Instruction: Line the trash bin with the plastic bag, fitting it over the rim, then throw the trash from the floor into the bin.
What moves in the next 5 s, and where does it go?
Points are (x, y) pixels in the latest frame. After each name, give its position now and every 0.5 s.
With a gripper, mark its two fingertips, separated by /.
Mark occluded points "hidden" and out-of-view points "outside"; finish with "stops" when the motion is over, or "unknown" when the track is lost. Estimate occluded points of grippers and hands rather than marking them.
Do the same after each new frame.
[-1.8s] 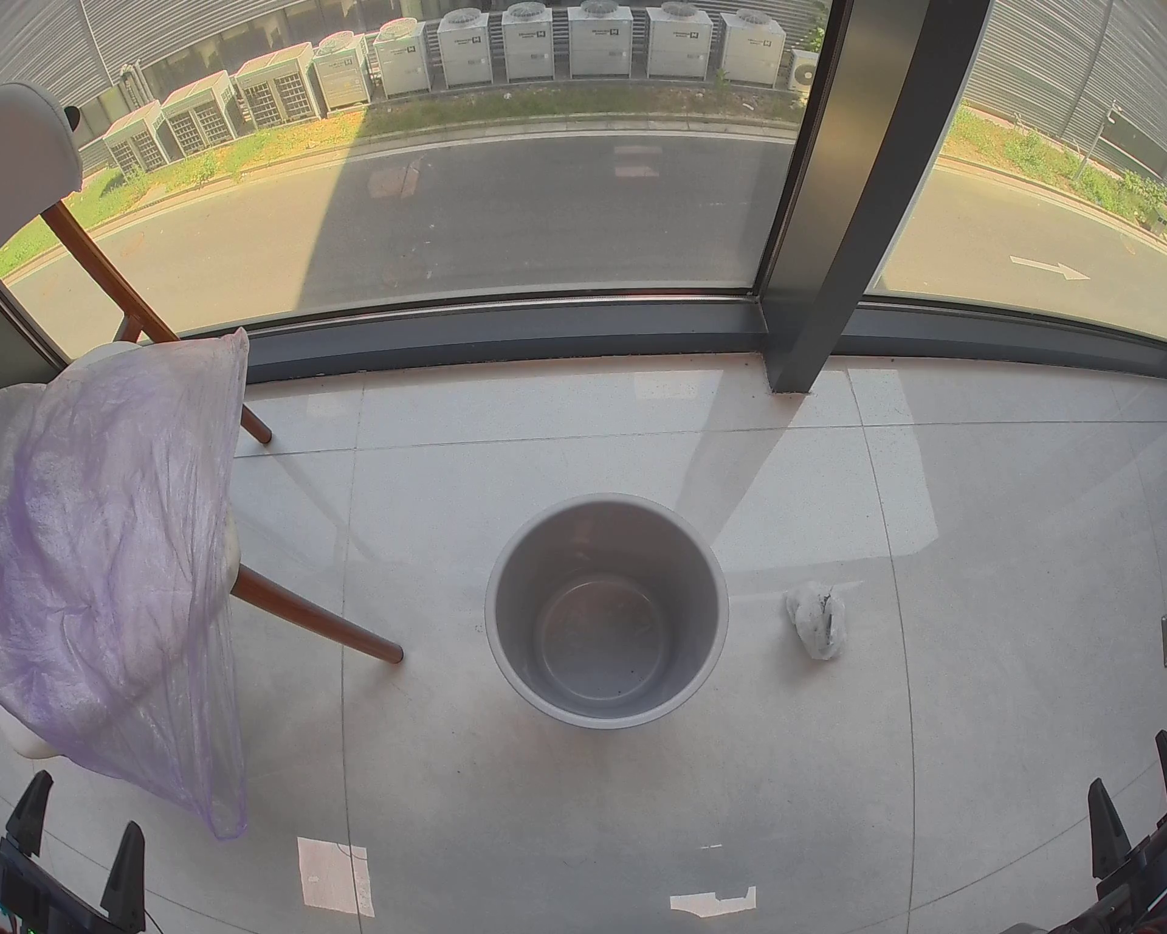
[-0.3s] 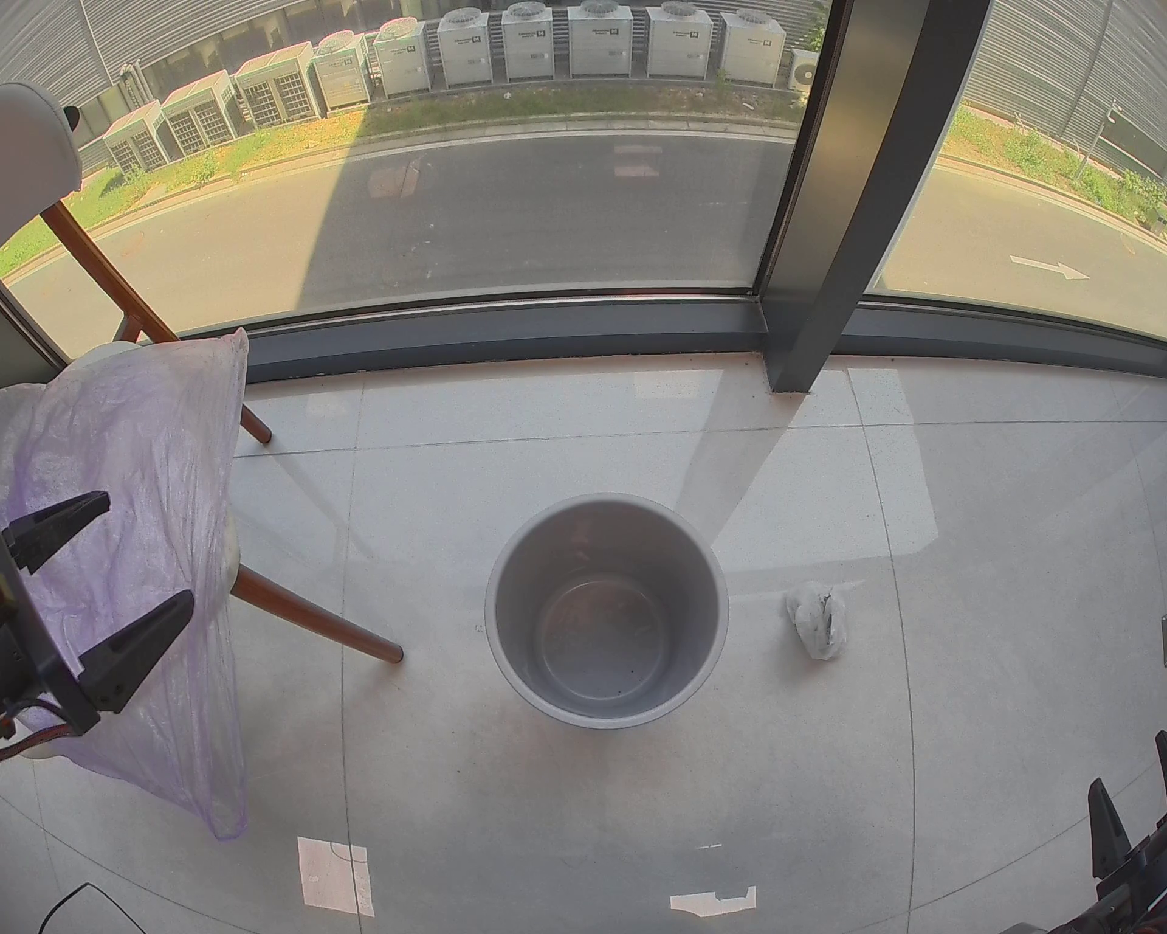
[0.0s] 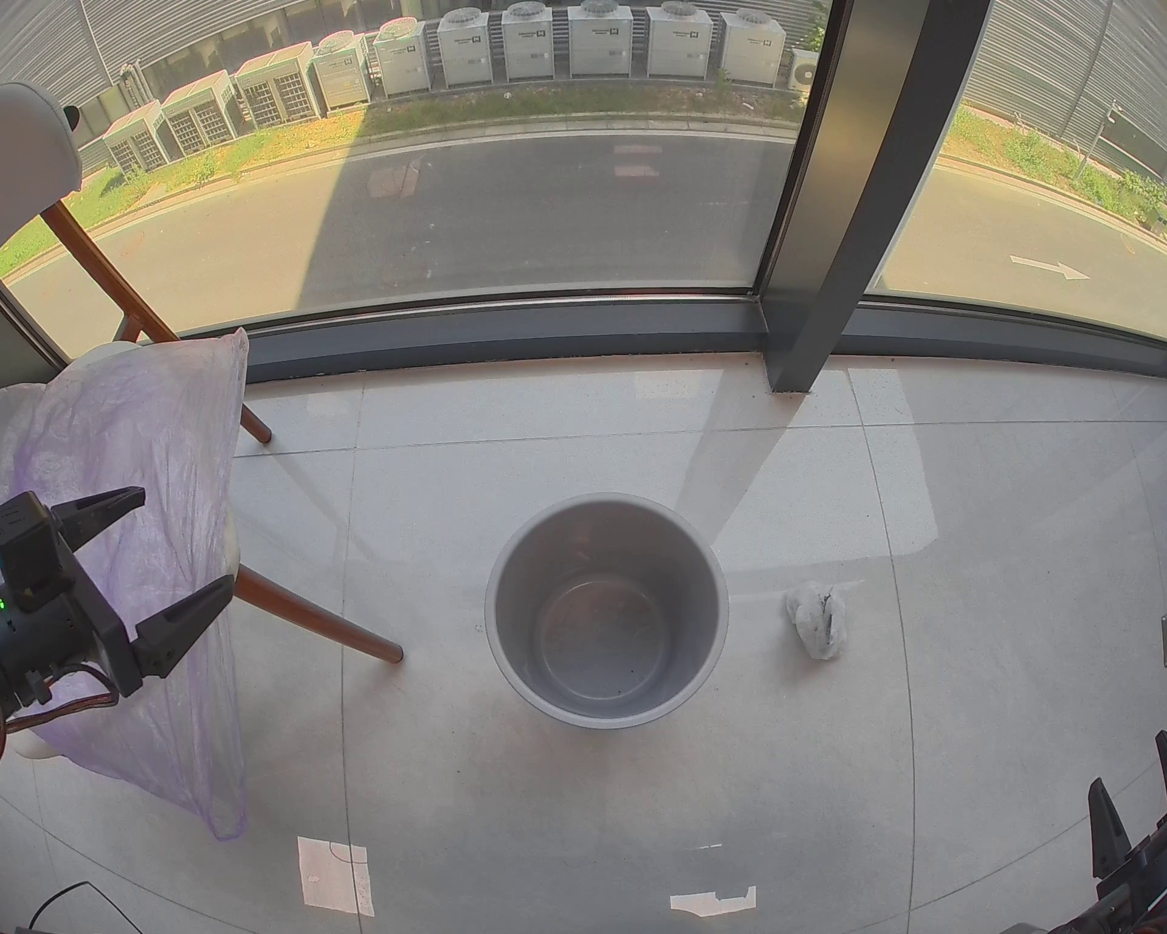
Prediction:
purple plastic bag: (120, 558) (120, 558) (120, 558) (120, 562) (120, 569) (122, 580) (142, 582) (161, 583) (182, 582) (235, 573) (388, 538)
robot's left gripper: (141, 496)/(226, 576) (148, 492)/(251, 524) (189, 512)/(293, 544) (172, 533)/(275, 564) (186, 545)/(220, 555) (187, 564)/(195, 566) (169, 508)/(175, 509) (188, 520)/(190, 521) (169, 526)/(166, 526) (217, 392)/(211, 389) (404, 421)/(397, 414)

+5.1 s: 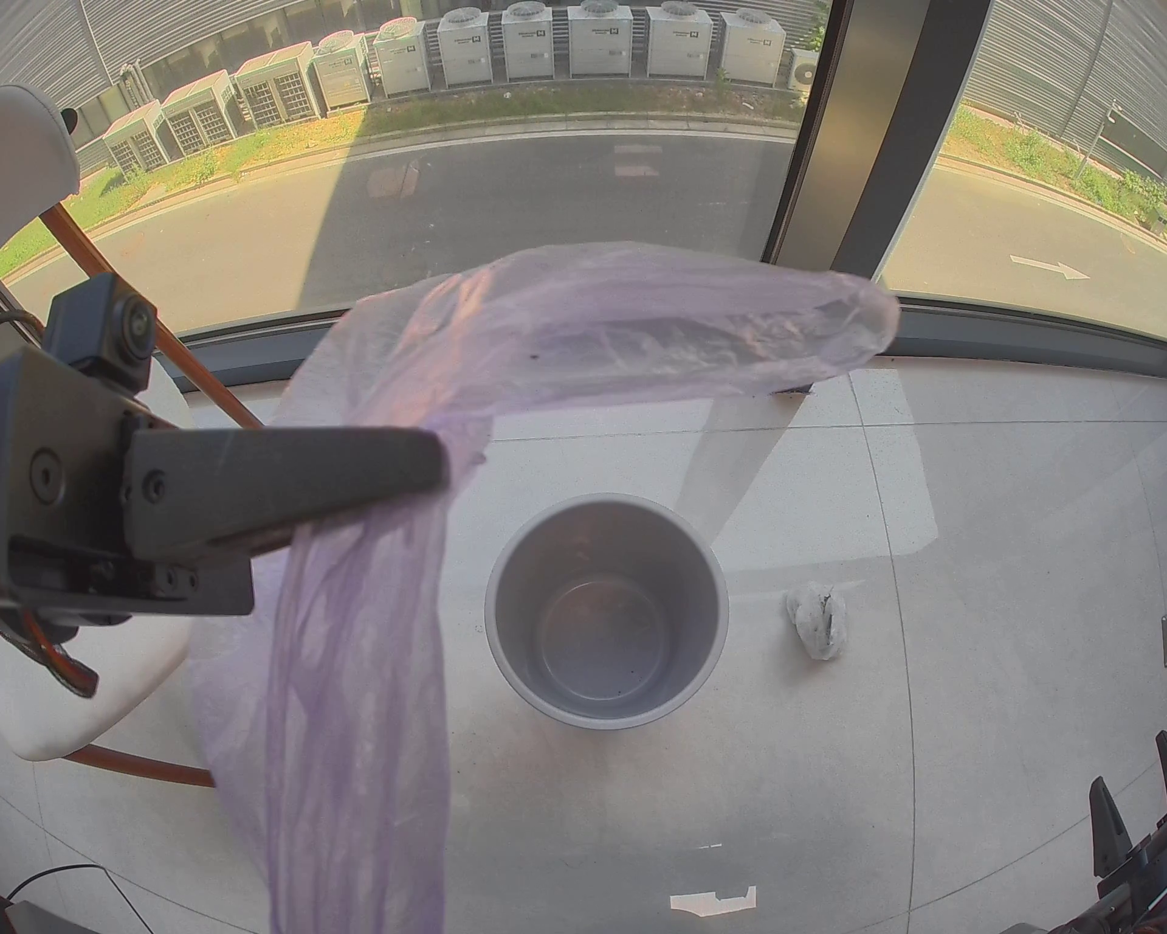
purple plastic bag: (434, 525) (596, 575) (611, 638) (598, 628) (584, 617) (578, 607) (582, 596) (586, 585) (589, 581) (594, 580) (580, 566)
robot's left gripper: (439, 443)/(434, 436) (553, 494)/(553, 489) (558, 553)/(559, 551) (517, 492)/(520, 491) (519, 402)/(522, 400) (556, 464)/(560, 463) (551, 441)/(555, 439) (550, 420)/(554, 418) (551, 413)/(555, 411) (555, 419)/(559, 417) (568, 424)/(573, 422)
robot's right gripper: (1098, 783)/(1159, 741) (1098, 783)/(1159, 741) (1098, 783)/(1159, 741) (1098, 783)/(1159, 741) (1098, 782)/(1159, 740) (1150, 724)/outside (1020, 693)/(1065, 660) (838, 868)/(883, 812) (780, 870)/(782, 866) (636, 815)/(638, 812) (546, 620)/(550, 620)

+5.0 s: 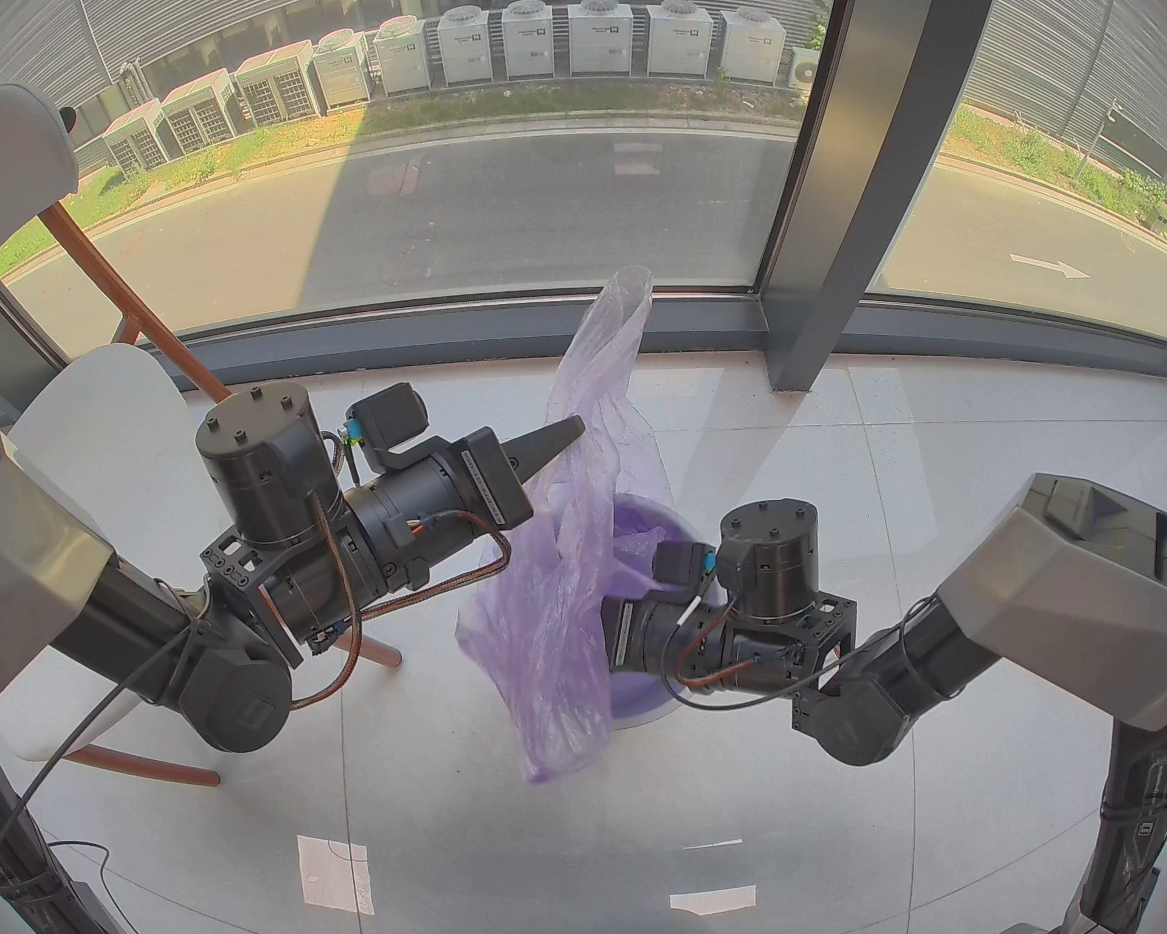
purple plastic bag: (580, 566) (609, 575) (595, 594) (589, 606) (598, 609) stops
robot's left gripper: (568, 424)/(573, 422) (589, 448)/(593, 446) (594, 494)/(598, 493) (568, 628)/(573, 630) (576, 640)/(581, 643) (570, 652)/(576, 655) (566, 648)/(572, 651) (566, 652)/(571, 655) (566, 652)/(572, 655) (565, 655)/(570, 658) (515, 626)/(608, 668)
robot's right gripper: (546, 620)/(550, 620) (613, 633)/(616, 633) (648, 828)/(652, 825) (773, 712)/(776, 710) (693, 524)/(771, 536) (671, 476)/(747, 496) (699, 482)/(775, 501) (675, 459)/(751, 479) (604, 495)/(682, 507) (651, 502)/(654, 503) (675, 466)/(679, 467)

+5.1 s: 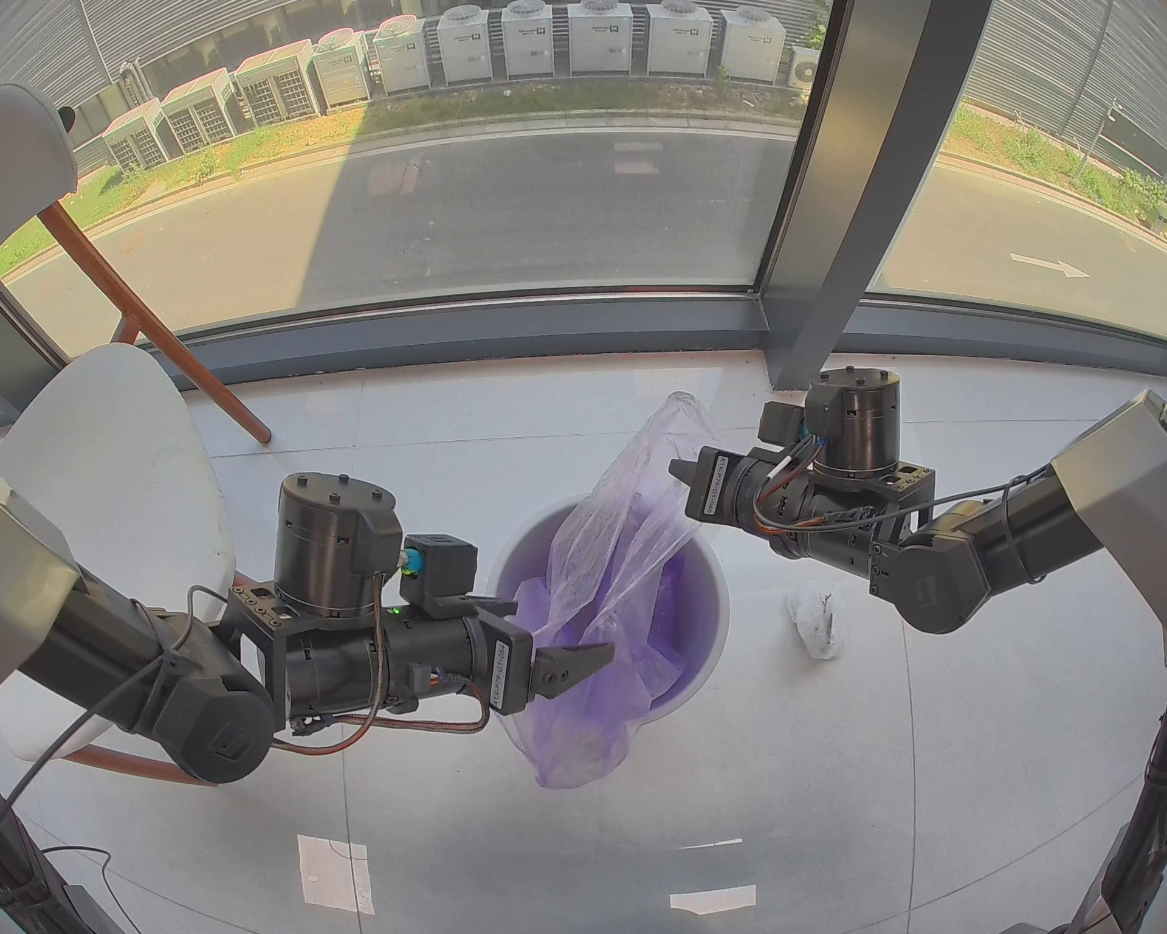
purple plastic bag: (602, 607) (605, 613) (620, 598) (625, 628) (630, 658) (634, 688) (668, 712) (653, 726) stops
robot's left gripper: (511, 607)/(605, 646) (514, 640)/(522, 642) (503, 576)/(507, 576) (515, 529)/(520, 530) (511, 528)/(516, 528) (506, 583)/(511, 582) (586, 609)/(591, 608) (551, 621)/(555, 620) (510, 624)/(514, 622) (510, 641)/(514, 640) (510, 642)/(514, 640)
robot's right gripper: (674, 468)/(678, 469) (685, 472)/(688, 473) (748, 469)/(752, 469) (764, 491)/(767, 491) (773, 544)/(776, 543) (777, 592)/(780, 591) (799, 621)/(802, 620) (790, 626)/(793, 625) (778, 642)/(780, 640) (764, 624)/(810, 606) (788, 682)/(828, 685)

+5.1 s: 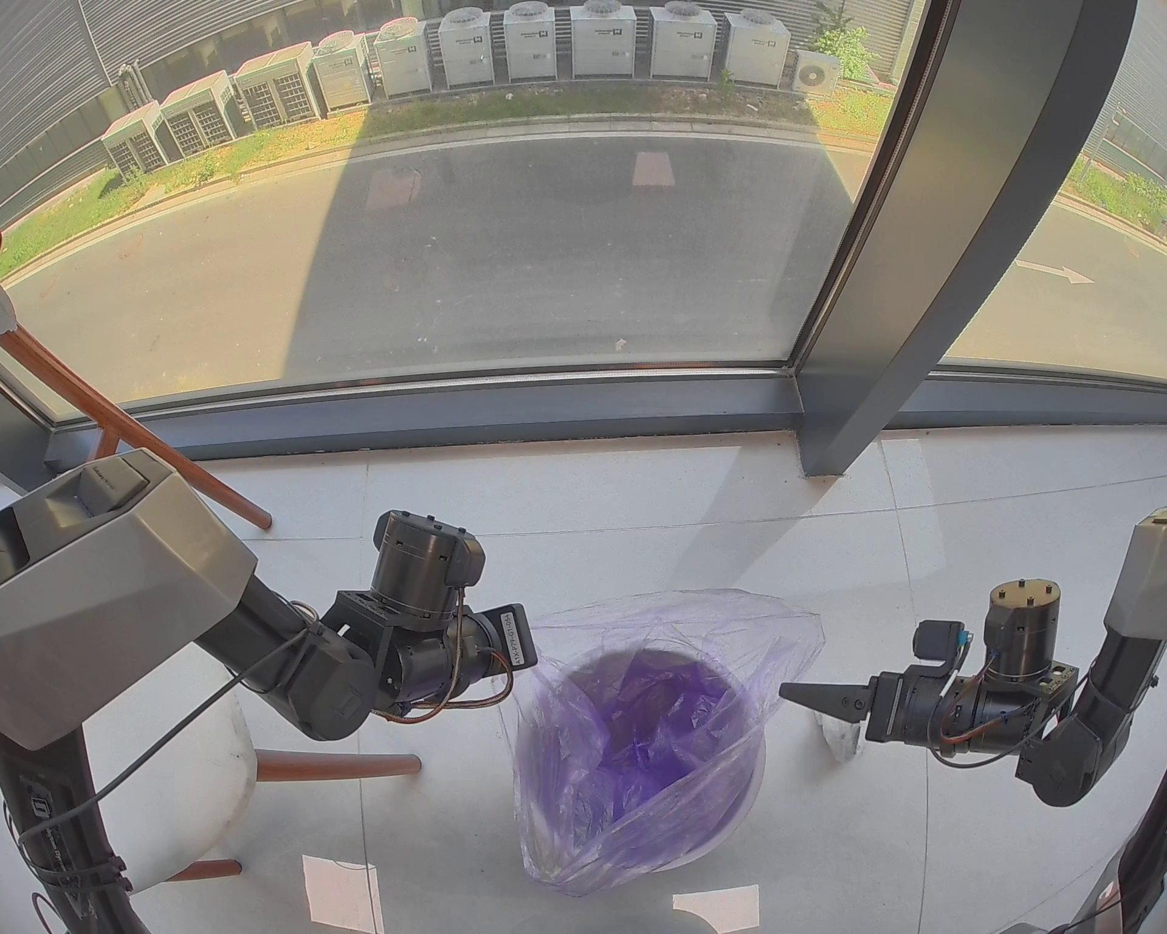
purple plastic bag: (651, 724) (644, 721) (642, 721) (644, 719) (643, 722) (642, 725) (642, 714) (642, 698) (645, 683) (648, 669) (652, 654)
robot's left gripper: (508, 638)/(512, 637) (501, 621)/(510, 619) (458, 635)/(544, 611) (431, 677)/(519, 657) (483, 713)/(573, 703) (504, 743)/(508, 742) (478, 710)/(482, 710) (465, 716)/(469, 715) (471, 719)/(475, 719) (473, 726)/(477, 726) (470, 696)/(473, 696)
robot's right gripper: (785, 694)/(828, 698) (724, 692)/(777, 702) (716, 703)/(755, 710) (736, 712)/(739, 712) (735, 713)/(738, 713) (742, 713)/(745, 714) (759, 729)/(761, 729) (768, 725)/(771, 725) (765, 734)/(768, 734) (790, 731)/(793, 730) (793, 669)/(796, 669)

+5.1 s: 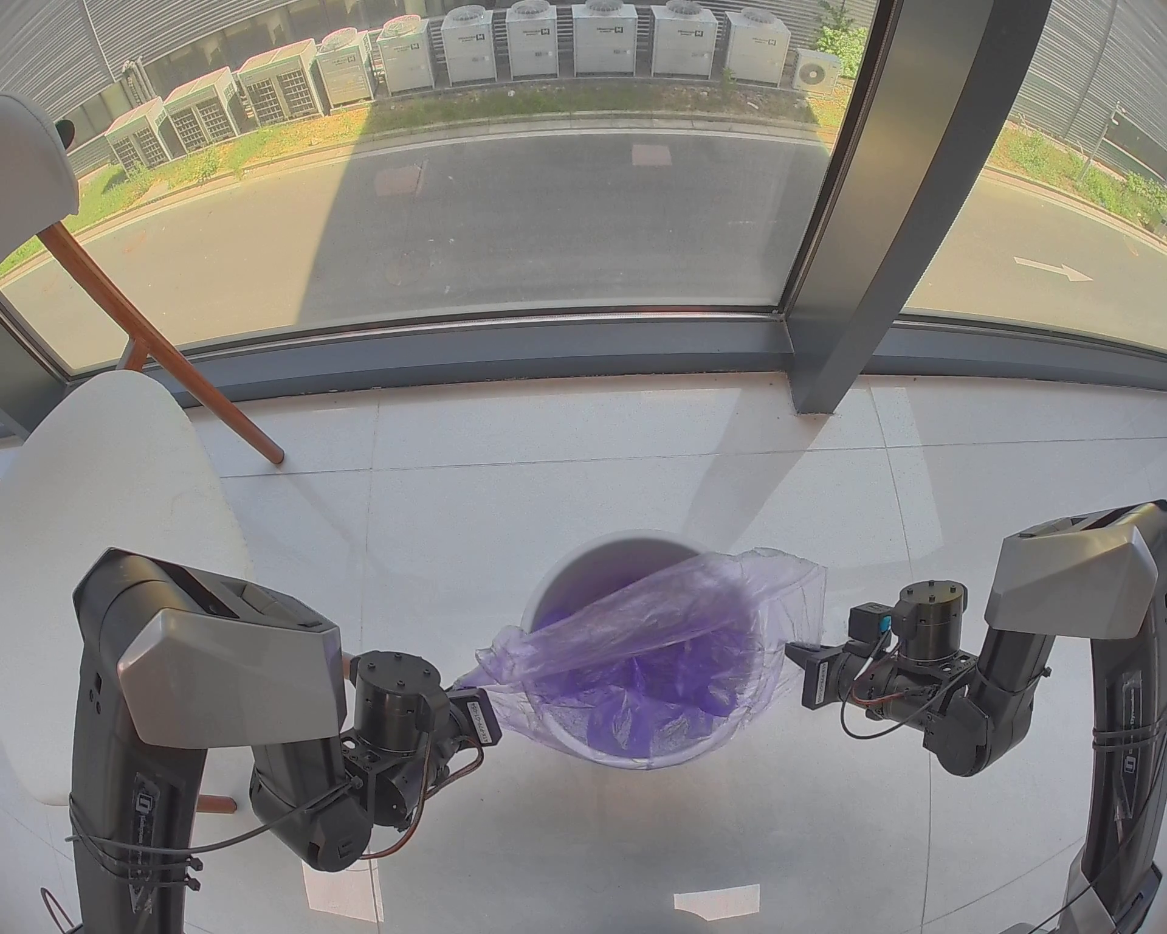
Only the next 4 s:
purple plastic bag: (653, 651) (645, 642) (648, 640) (648, 640) (647, 640) (648, 646) (651, 681) (653, 733) (655, 729)
robot's left gripper: (461, 687)/(465, 686) (455, 642)/(459, 641) (447, 637)/(471, 631) (392, 681)/(473, 661) (430, 658)/(505, 617) (527, 666)/(588, 594) (574, 658)/(630, 577) (556, 742)/(613, 652) (562, 731)/(619, 642)
robot's right gripper: (789, 652)/(793, 651) (778, 633)/(797, 628) (770, 647)/(830, 637) (786, 663)/(845, 657) (748, 650)/(797, 677) (724, 639)/(769, 681) (722, 628)/(762, 684) (717, 635)/(758, 702) (742, 579)/(778, 654)

